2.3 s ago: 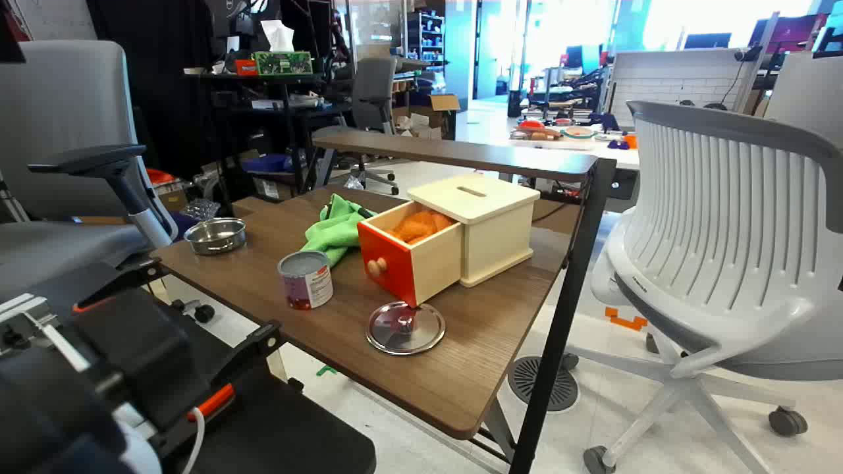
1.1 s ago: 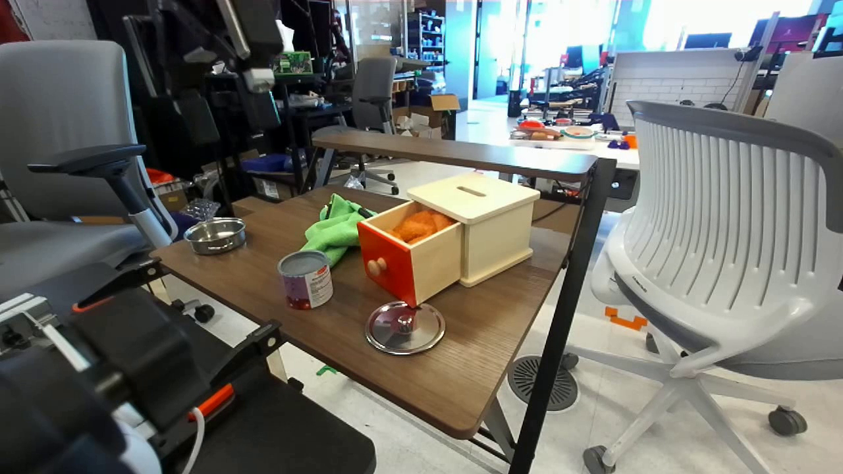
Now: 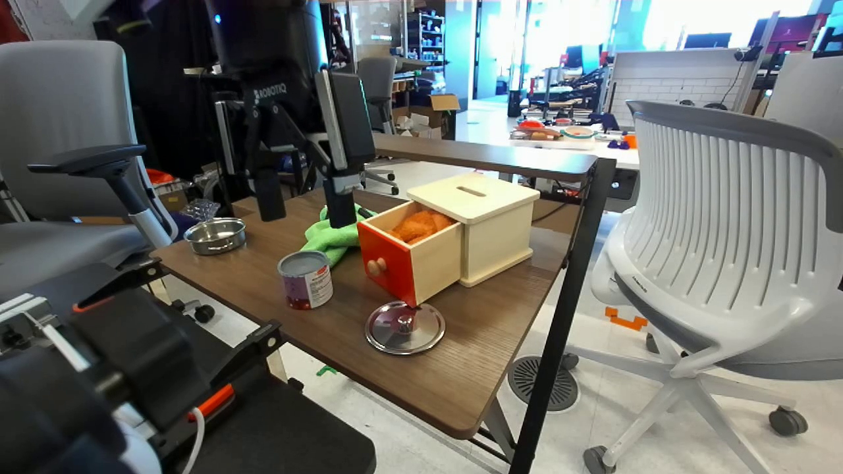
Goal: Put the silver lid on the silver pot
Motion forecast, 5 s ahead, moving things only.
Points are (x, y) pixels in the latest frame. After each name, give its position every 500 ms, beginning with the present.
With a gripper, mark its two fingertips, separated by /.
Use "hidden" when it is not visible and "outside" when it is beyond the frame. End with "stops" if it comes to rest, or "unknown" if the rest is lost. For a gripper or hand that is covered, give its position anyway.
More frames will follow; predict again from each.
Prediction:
silver lid: (404, 328) (404, 328) (404, 328) (404, 328) (407, 328) (412, 325) (418, 330) (431, 350) (411, 362) (370, 287) (297, 227)
gripper: (343, 225)/(277, 220) (388, 270)/(325, 257) (431, 305)/(370, 287) (442, 334)/(380, 315) (425, 334)/(377, 321) (417, 326)/(402, 322) (418, 329)/(405, 326) (435, 353)/(420, 350) (417, 364)/(401, 362) (376, 290)/(360, 290) (302, 226)/(287, 227)

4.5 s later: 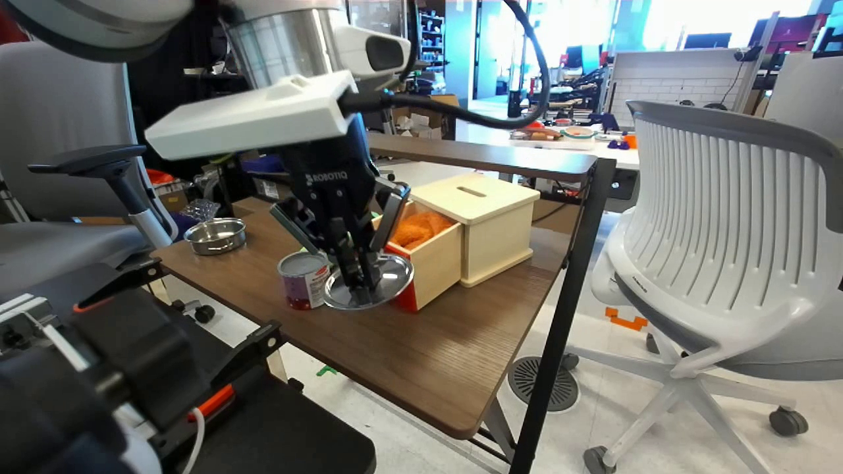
silver lid: (367, 282) (292, 222) (257, 221) (228, 225) (251, 254) (258, 274) (259, 273) (259, 273) (259, 273) (266, 270) (268, 267)
gripper: (372, 284)/(356, 284) (297, 223)/(283, 224) (238, 201)/(223, 203) (237, 221)/(224, 224) (260, 254)/(247, 257) (278, 269)/(255, 274) (290, 261)/(245, 271) (291, 259)/(241, 270) (291, 253)/(234, 266) (290, 263)/(251, 272) (286, 260)/(274, 263)

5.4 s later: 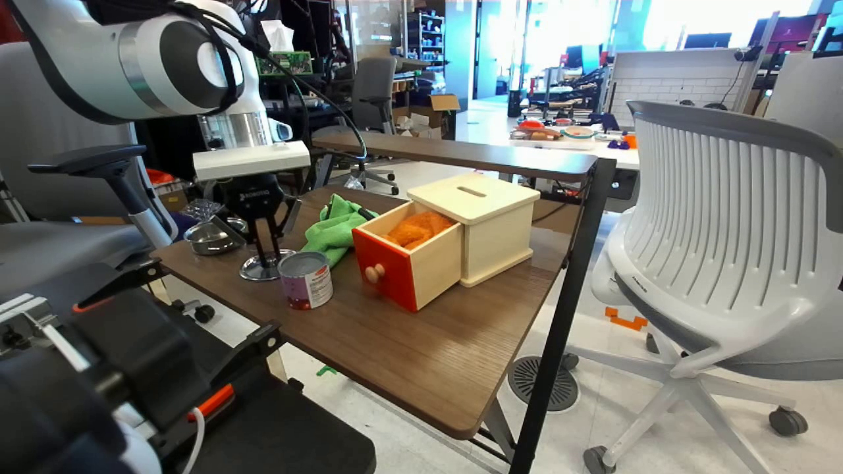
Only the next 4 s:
silver lid: (269, 265) (257, 245) (252, 220) (231, 212) (218, 221) stops
gripper: (277, 258)/(265, 261) (262, 242)/(250, 246) (259, 211)/(247, 215) (235, 207)/(224, 211) (222, 216)/(211, 221) (218, 221)/(207, 226) (220, 214)/(210, 218) (222, 218)/(212, 222) (234, 214)/(212, 223)

